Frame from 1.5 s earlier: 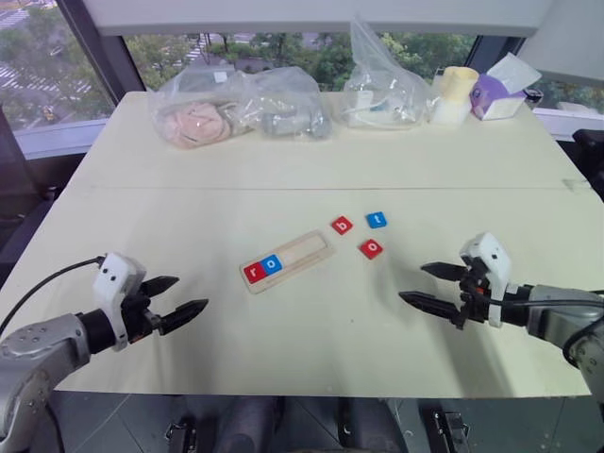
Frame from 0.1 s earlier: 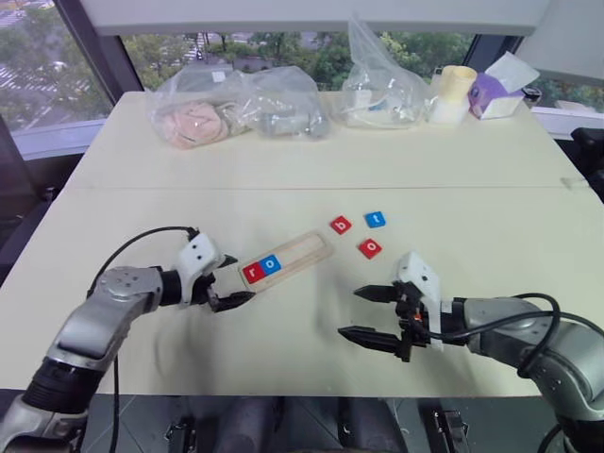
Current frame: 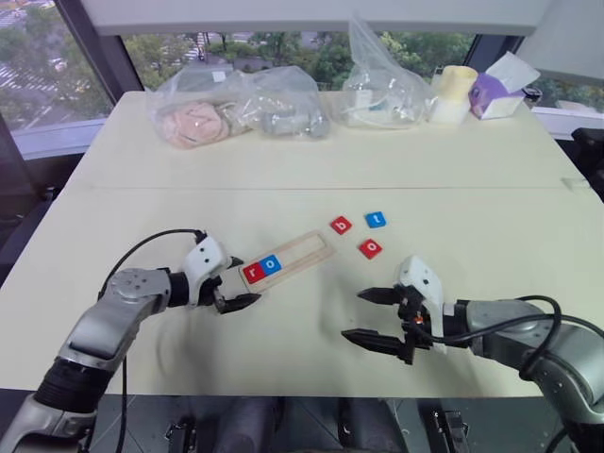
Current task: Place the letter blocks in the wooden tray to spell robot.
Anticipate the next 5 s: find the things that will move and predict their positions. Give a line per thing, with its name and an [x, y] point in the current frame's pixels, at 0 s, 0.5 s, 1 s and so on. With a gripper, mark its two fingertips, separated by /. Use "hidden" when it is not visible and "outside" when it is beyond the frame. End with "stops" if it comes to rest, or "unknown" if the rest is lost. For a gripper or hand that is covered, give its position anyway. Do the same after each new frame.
wooden tray: [286, 261] [290, 261] [294, 261] [291, 266] [311, 278] [315, 281] [310, 280] stops
red letter r block: [253, 273] [257, 272] [262, 272] [258, 273] [277, 276] [280, 275] [276, 275] stops
blue letter o block: [270, 264] [274, 264] [278, 264] [276, 267] [296, 275] [299, 276] [294, 276] [290, 276] stops
red letter b block: [341, 225] [344, 225] [348, 226] [347, 226] [346, 226] [342, 225] [337, 224] [331, 224] [384, 230] [448, 238] [421, 277]
blue letter t block: [376, 219] [379, 220] [382, 222] [381, 222] [381, 221] [377, 220] [370, 219] [364, 217] stops
left gripper: [261, 295]/[244, 261] [267, 293]/[251, 261] [272, 291]/[257, 261] [265, 293]/[256, 260] [278, 297]/[279, 262] [275, 281]/[272, 248] [262, 258]/[248, 227] [249, 234]/[225, 206] [274, 248]/[252, 215] [307, 263]/[290, 224] [310, 277]/[294, 238]
right gripper: [341, 332]/[357, 294] [348, 311]/[367, 279] [354, 289]/[377, 263] [374, 283]/[398, 259] [393, 289]/[420, 267] [376, 278]/[403, 256] [345, 256]/[368, 234] [313, 234]/[333, 211] [365, 233]/[384, 220] [429, 233]/[451, 229] [400, 261]/[424, 266]

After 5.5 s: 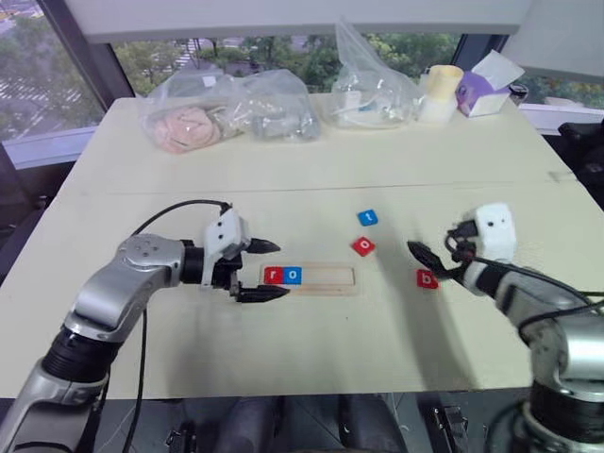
red letter b block: [428, 278] [427, 278] [427, 277] [400, 254] [348, 254] [315, 270] [311, 271] [311, 271] [310, 272] [305, 276] [306, 277]
left gripper: [291, 291]/[281, 249] [288, 301]/[280, 256] [287, 310]/[278, 264] [264, 300]/[253, 258] [243, 305]/[230, 263] [237, 313]/[223, 272] [240, 314]/[226, 272] [241, 311]/[227, 269] [248, 308]/[234, 266] [248, 308]/[235, 267] [262, 287]/[247, 246]
right gripper: [408, 243]/[447, 233] [415, 273]/[436, 247] [423, 295]/[429, 258] [397, 264]/[403, 245] [347, 264]/[350, 243] [315, 279]/[316, 259] [310, 281]/[310, 257] [308, 277]/[313, 239] [312, 251]/[327, 217] [312, 265]/[323, 229] [337, 231]/[362, 206]

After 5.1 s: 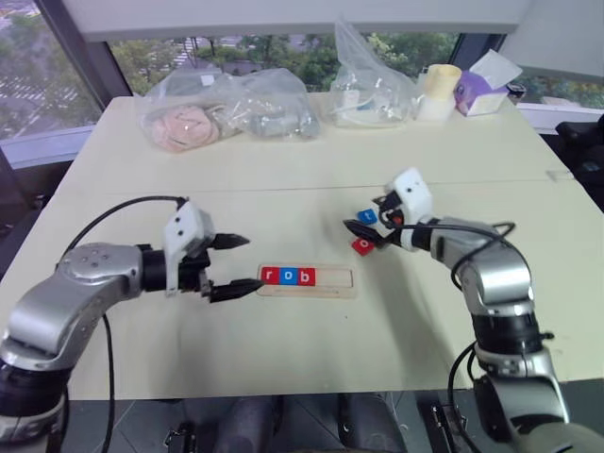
red letter o block: [362, 245] [363, 243] [391, 231] [398, 253] [404, 271] [403, 271] [394, 270] [342, 266] [324, 274] stops
left gripper: [265, 282]/[250, 241] [281, 277]/[268, 236] [288, 283]/[274, 244] [298, 293]/[285, 252] [301, 307]/[290, 262] [279, 330]/[275, 279] [261, 333]/[258, 285] [249, 318]/[243, 273] [267, 308]/[258, 263] stops
right gripper: [343, 222]/[372, 199] [352, 239]/[375, 222] [378, 231]/[395, 217] [381, 250]/[401, 239] [388, 268]/[408, 254] [405, 281]/[415, 248] [390, 281]/[393, 254] [338, 277]/[341, 257] [320, 284]/[323, 264] [321, 284]/[325, 260] [318, 286]/[326, 246]

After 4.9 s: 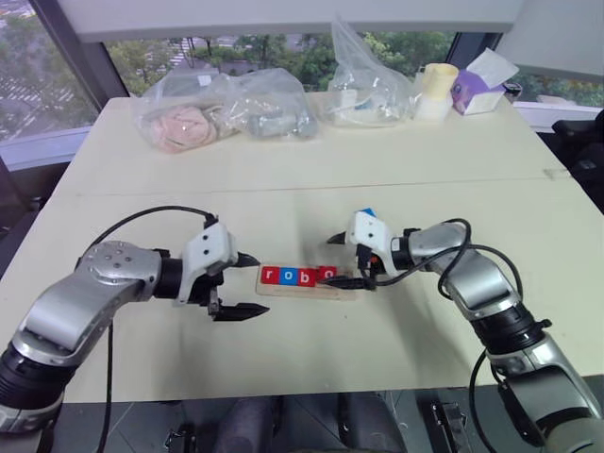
blue letter t block: [365, 216] [365, 216] [365, 216] [364, 216] [371, 222] [410, 246] [402, 265] [400, 266] [400, 264] [390, 266] [356, 282]
left gripper: [270, 309]/[261, 263] [268, 311]/[260, 267] [267, 296]/[255, 253] [273, 241]/[250, 207] [280, 246]/[256, 214] [298, 264]/[278, 228] [296, 265]/[279, 229] [287, 282]/[275, 242] [276, 310]/[272, 263] [273, 315]/[265, 269] [265, 308]/[255, 264]
right gripper: [317, 281]/[327, 242] [320, 306]/[325, 265] [320, 289]/[331, 253] [343, 213]/[371, 197] [359, 222]/[377, 209] [396, 247]/[416, 234] [388, 257]/[414, 247] [386, 237]/[421, 221] [396, 278]/[406, 246] [385, 275]/[391, 256] [351, 293]/[355, 272]

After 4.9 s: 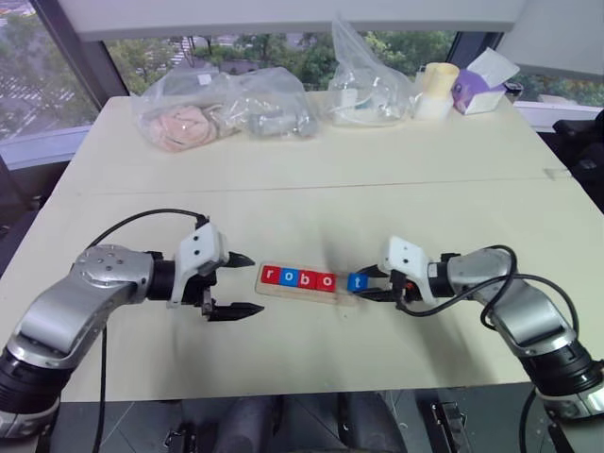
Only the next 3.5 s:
blue letter t block: [358, 282] [349, 283] [341, 283] stops
left gripper: [264, 308]/[255, 263] [268, 311]/[257, 267] [272, 313]/[260, 270] [273, 311]/[258, 269] [267, 307]/[253, 266] [269, 304]/[255, 263] [259, 303]/[242, 266] [253, 302]/[235, 267]
right gripper: [353, 293]/[357, 272] [345, 294]/[349, 273] [336, 294]/[340, 273] [328, 295]/[333, 266] [338, 292]/[344, 249] [324, 308]/[337, 268] [337, 294]/[354, 257] [345, 286]/[364, 251]

